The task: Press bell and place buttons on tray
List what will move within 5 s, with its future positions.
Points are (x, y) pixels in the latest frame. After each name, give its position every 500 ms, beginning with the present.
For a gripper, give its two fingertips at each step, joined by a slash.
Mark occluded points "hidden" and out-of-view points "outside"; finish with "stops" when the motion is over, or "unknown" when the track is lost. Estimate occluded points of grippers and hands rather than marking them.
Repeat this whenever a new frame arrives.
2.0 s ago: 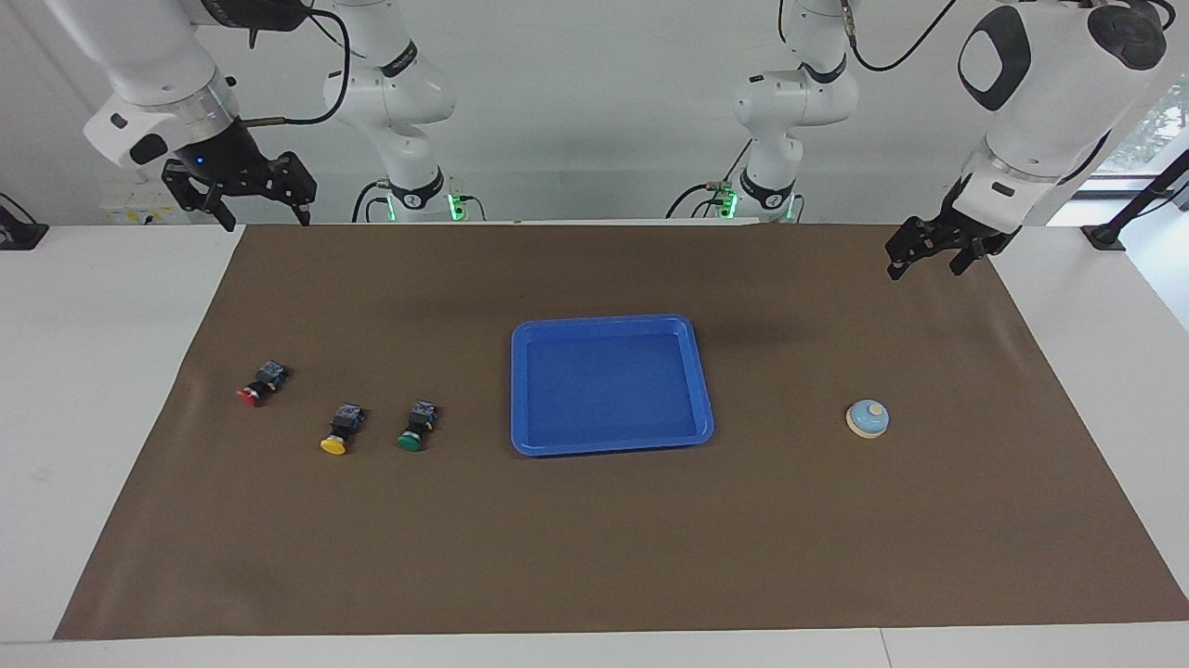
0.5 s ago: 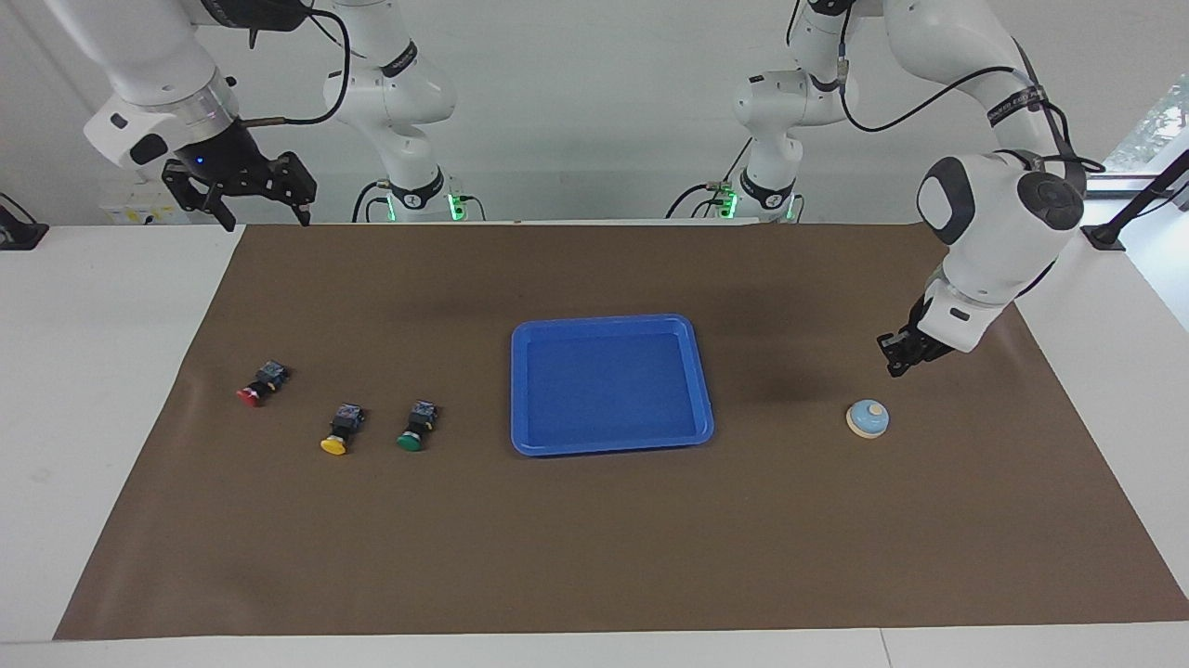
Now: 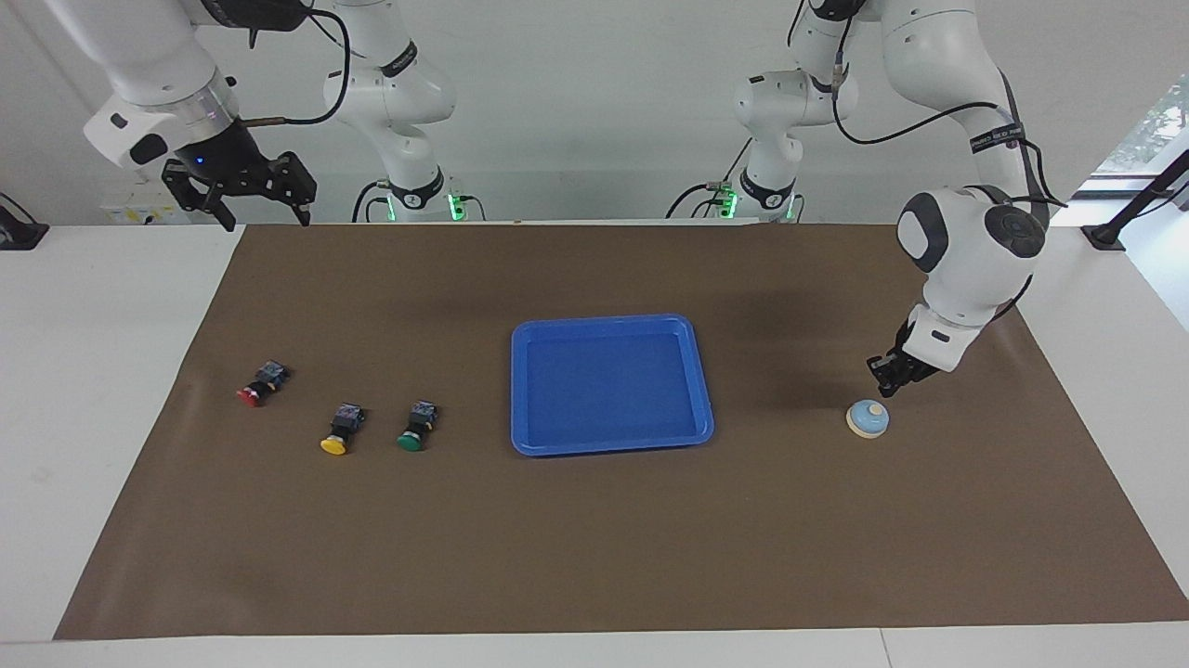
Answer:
robot's left gripper: (890, 392)/(891, 392) (885, 409)/(886, 408) (886, 409)/(886, 408) (909, 300)/(951, 294) (907, 227)/(965, 221) stops
robot's right gripper: (233, 224)/(303, 220) (232, 224)/(302, 220) (232, 224)/(302, 220) (230, 223)/(299, 219) (234, 223)/(303, 219) (296, 232)/(362, 235) (354, 290)/(412, 299) (375, 369)/(431, 378) (388, 409)/(442, 417) (399, 427)/(451, 432) (398, 424)/(449, 428)

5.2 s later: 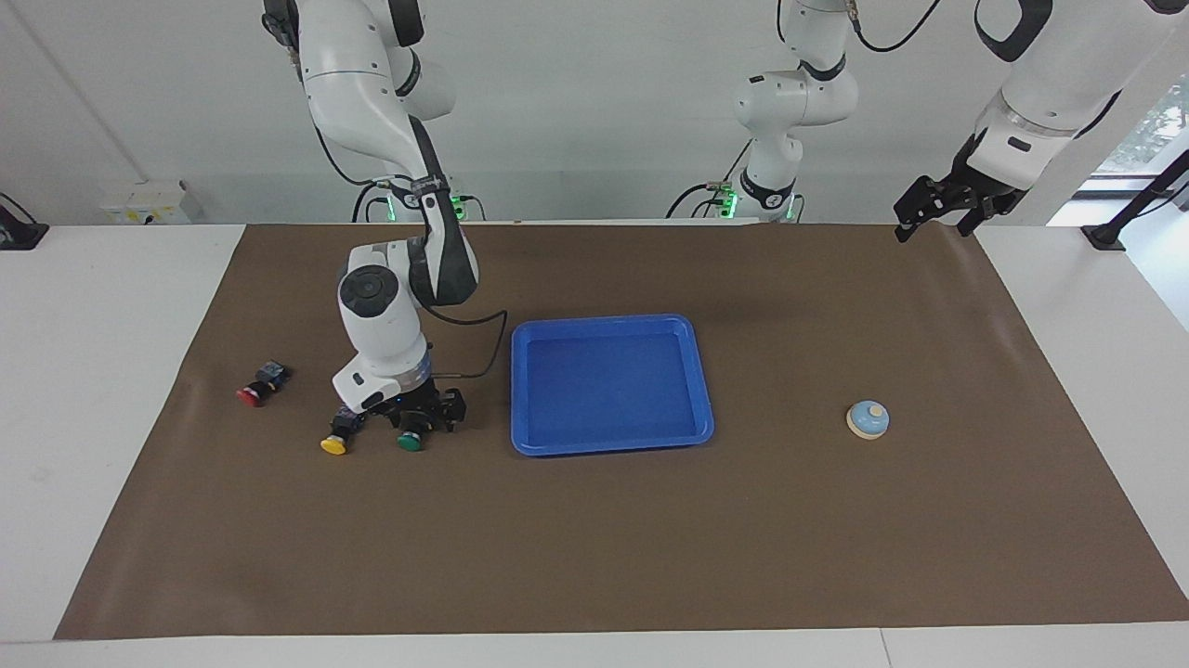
green push button: (418, 425) (418, 427) (448, 417) (522, 387) (560, 371) stops
robot's right gripper: (401, 424)/(446, 428) (413, 427)/(435, 429) (445, 418)/(467, 418) (551, 375)/(573, 370) (549, 378)/(569, 372) (546, 380)/(568, 373) (523, 378)/(572, 366) (412, 380)/(469, 379) (331, 392)/(384, 398) (313, 418)/(361, 425) (323, 431)/(364, 436)

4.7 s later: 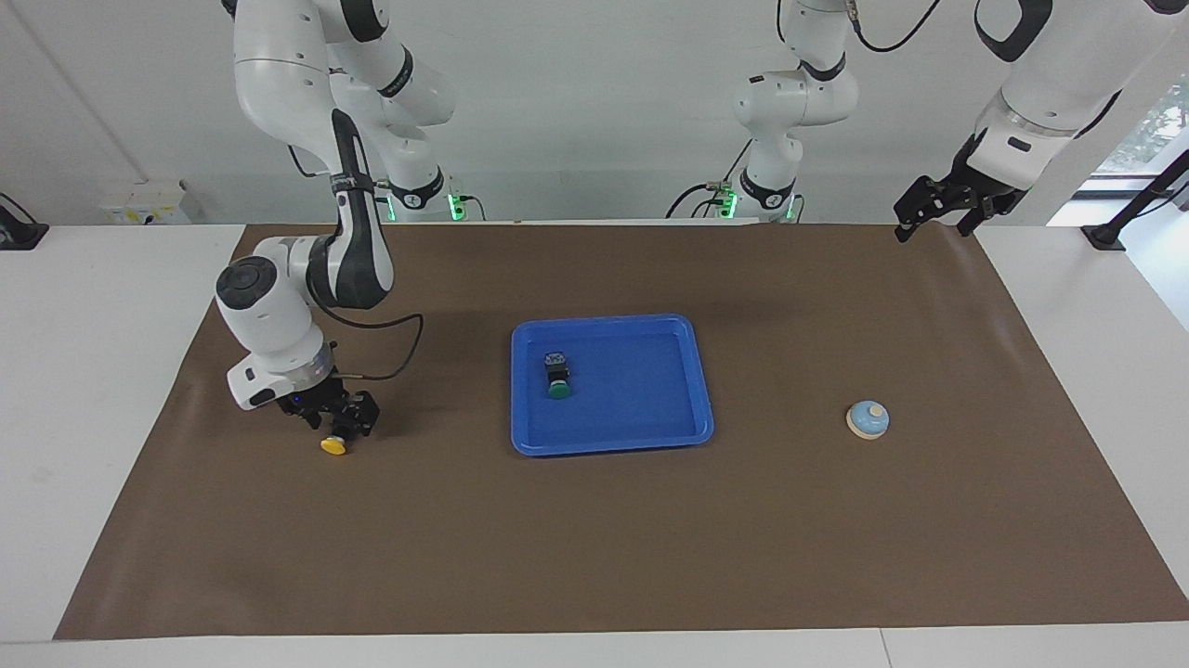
yellow push button: (342, 429) (345, 429) (350, 427) (400, 413) (523, 379) (604, 365) (615, 377) stops
robot's right gripper: (318, 426)/(365, 432) (332, 432)/(361, 436) (341, 431)/(363, 433) (411, 403)/(434, 406) (531, 369)/(555, 370) (601, 373)/(623, 372) (602, 386)/(623, 385) (598, 387)/(622, 385) (567, 367)/(619, 370) (423, 361)/(480, 372) (305, 370)/(356, 387)

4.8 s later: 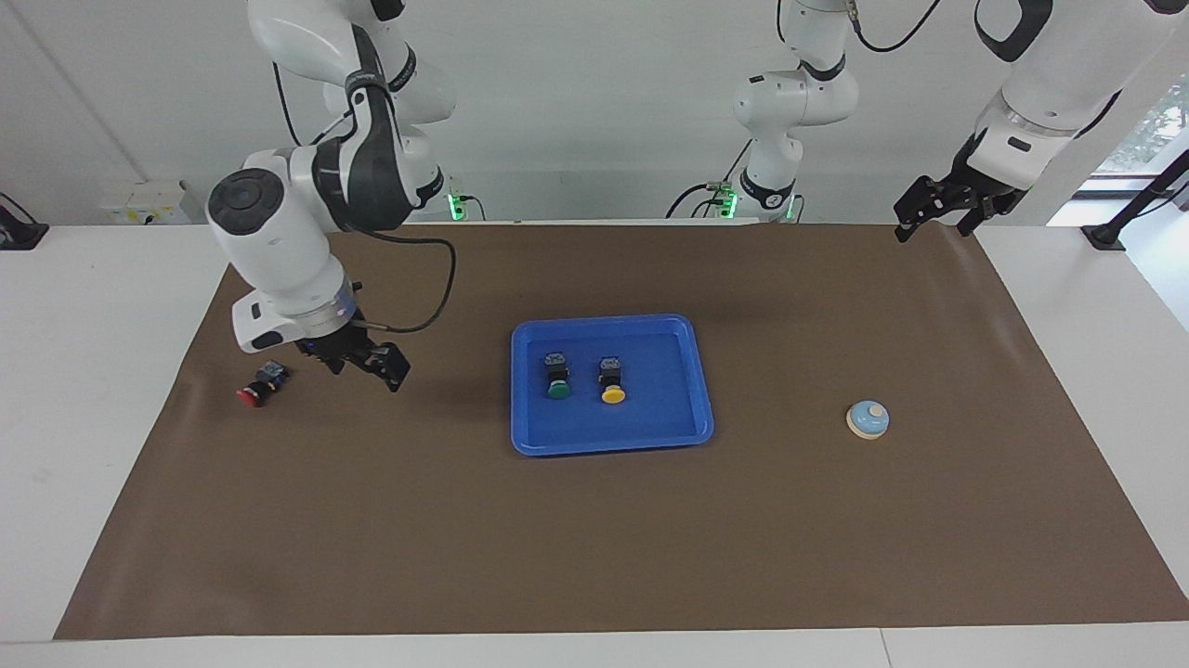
red push button: (262, 384) (262, 384) (262, 384) (262, 384) (262, 384) (263, 385) (282, 387) (343, 389) (488, 360) (618, 351) (648, 362)
robot's right gripper: (340, 370)/(393, 386) (271, 364)/(319, 381) (253, 369)/(298, 383) (247, 367)/(288, 383) (244, 372)/(284, 388) (258, 382)/(281, 392) (271, 388)/(289, 394) (351, 385)/(373, 390) (504, 355)/(528, 355) (614, 350)/(635, 346) (638, 367)/(658, 360)

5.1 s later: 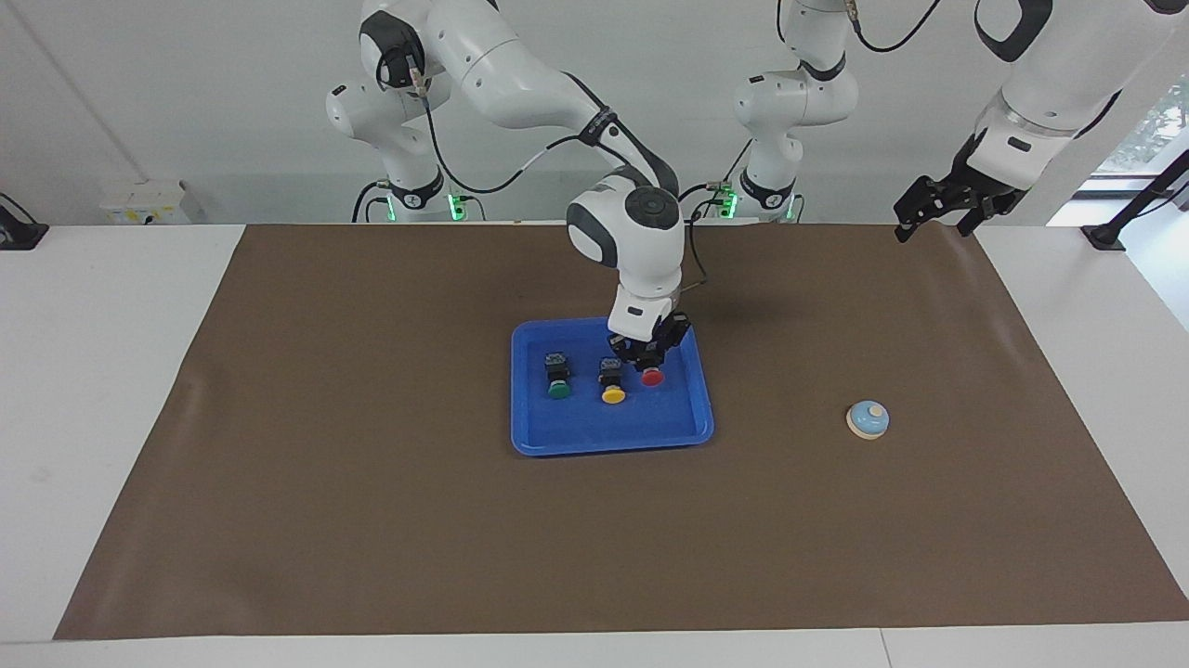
robot's left gripper: (907, 234)/(964, 228) (907, 234)/(964, 228) (907, 234)/(964, 228) (906, 234)/(963, 227) (876, 254)/(932, 248) (779, 313)/(826, 307) (848, 338)/(860, 335) (897, 390)/(898, 390) (885, 406)/(885, 406) (887, 409)/(887, 409) (894, 404)/(895, 404)
robot's right gripper: (639, 369)/(658, 362) (645, 373)/(664, 366) (631, 372)/(675, 356) (569, 353)/(624, 344) (414, 325)/(478, 320) (280, 279)/(350, 274) (251, 230)/(321, 225) (228, 198)/(300, 195) stops

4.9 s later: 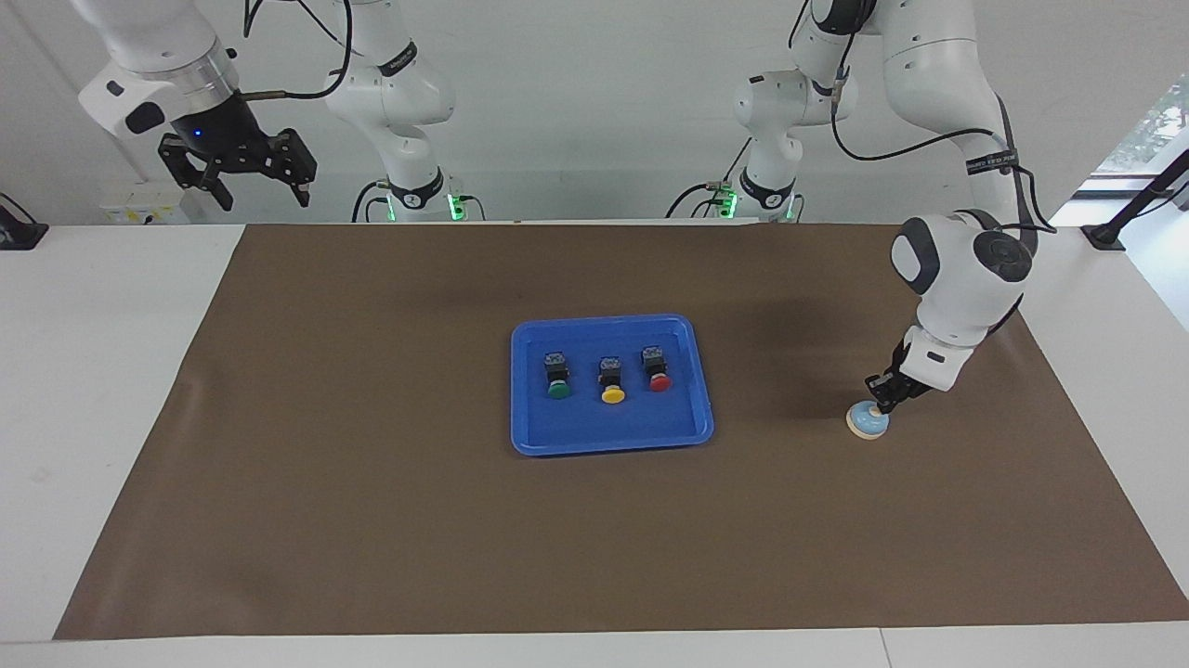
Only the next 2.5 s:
robot's left gripper: (890, 408)/(891, 408) (939, 320)/(961, 316) (937, 230)/(994, 220) (919, 238)/(975, 230) (900, 232)/(959, 228) (896, 229)/(956, 225)

